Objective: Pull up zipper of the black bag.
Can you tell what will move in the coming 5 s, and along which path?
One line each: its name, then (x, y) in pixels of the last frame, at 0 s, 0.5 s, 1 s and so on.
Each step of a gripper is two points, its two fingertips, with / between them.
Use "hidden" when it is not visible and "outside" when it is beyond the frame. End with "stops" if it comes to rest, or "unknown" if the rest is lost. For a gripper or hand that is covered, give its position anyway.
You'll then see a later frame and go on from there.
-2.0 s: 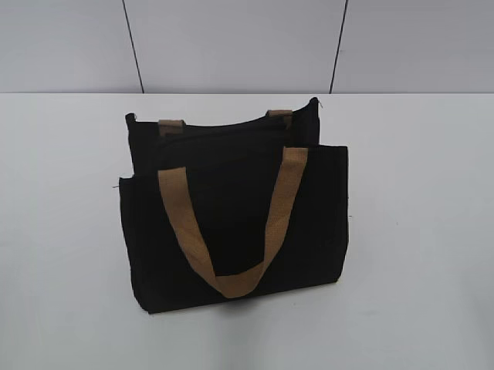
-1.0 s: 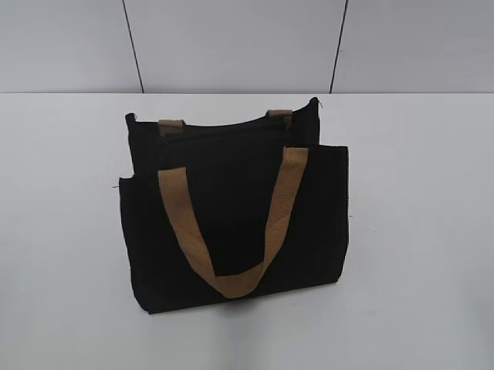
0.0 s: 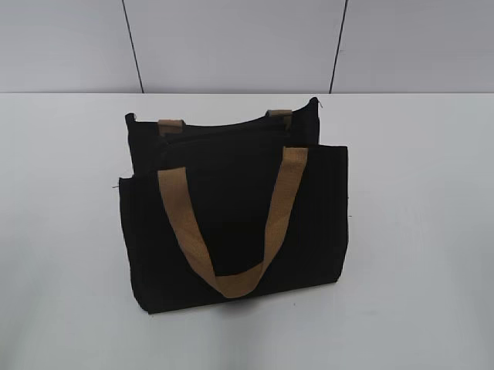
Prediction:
silver zipper pull: hidden hidden hidden hidden hidden hidden (106, 150) (106, 151) (115, 152) (124, 154) (125, 155)
robot's left gripper: outside (51, 187)/(69, 209) (109, 207)/(115, 231) (143, 197)/(148, 218) (162, 224)/(164, 247) (162, 227)/(163, 231) (143, 181)/(145, 186) (102, 155)/(104, 159) (96, 147)/(97, 152) stops
robot's right gripper: outside outside outside outside outside outside outside (354, 47)/(382, 36) (139, 126)/(177, 113) (84, 165)/(123, 152) (99, 163)/(137, 151)

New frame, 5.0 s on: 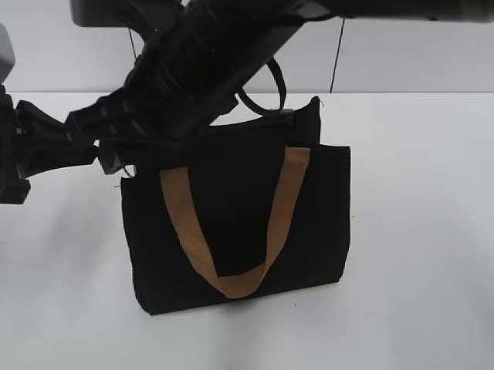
robot's left gripper: (96, 146)/(98, 151) (96, 144)/(98, 149) (97, 138)/(99, 142) (88, 145)/(90, 150) (91, 146)/(93, 151) (87, 120)/(89, 125) (83, 112)/(85, 117) (82, 110)/(84, 115) (78, 102)/(81, 106) (80, 102)/(81, 103) (72, 97)/(73, 98)
robot's right gripper: (103, 165)/(140, 154) (116, 172)/(138, 165) (129, 164)/(129, 164) (163, 137)/(163, 137) (130, 138)/(154, 132) (107, 167)/(131, 160) (104, 166)/(128, 161) (98, 157)/(133, 151) (94, 156)/(134, 153) (96, 157)/(132, 156) (117, 165)/(118, 165)

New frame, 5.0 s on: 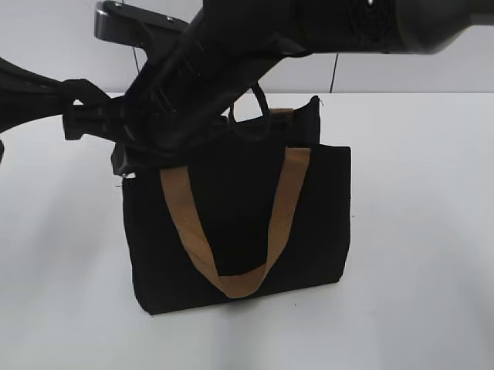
black tote bag with tan handles: (235, 209) (236, 210) (242, 205) (245, 204) (243, 201) (240, 198) (240, 197) (241, 197) (237, 203) (232, 208) (235, 210)
silver zipper pull: hidden hidden (167, 136) (183, 139) (199, 135) (214, 132) (257, 131) (310, 132) (304, 133) (296, 135) (296, 135)
robot's left gripper: (72, 97)/(73, 98) (74, 111)/(75, 112) (71, 118)/(72, 119) (75, 119)/(75, 120) (74, 127)/(74, 128) (61, 133)/(62, 134) (54, 131)/(54, 131) (54, 132)/(55, 133) (51, 134)/(52, 134) (25, 98)/(49, 120) outside
robot's right gripper: (117, 165)/(118, 165) (122, 157)/(122, 156) (159, 150)/(160, 150) (181, 150)/(182, 150) (195, 154)/(195, 155) (198, 144)/(199, 144) (252, 140)/(253, 140) (308, 145)/(309, 145) (310, 128)/(325, 128) (328, 92)/(361, 89) (420, 60)/(458, 46)

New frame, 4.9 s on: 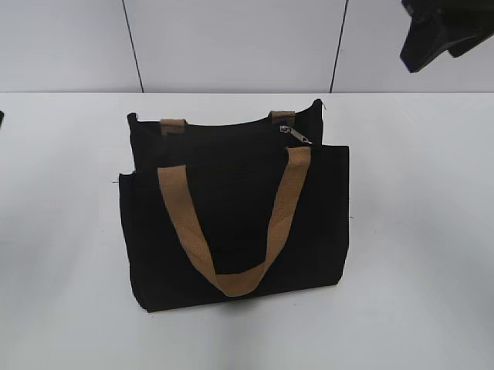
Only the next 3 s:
robot's left gripper: outside/(7, 123) outside outside outside stops
robot's right gripper: (406, 70)/(443, 56) outside outside outside outside stops

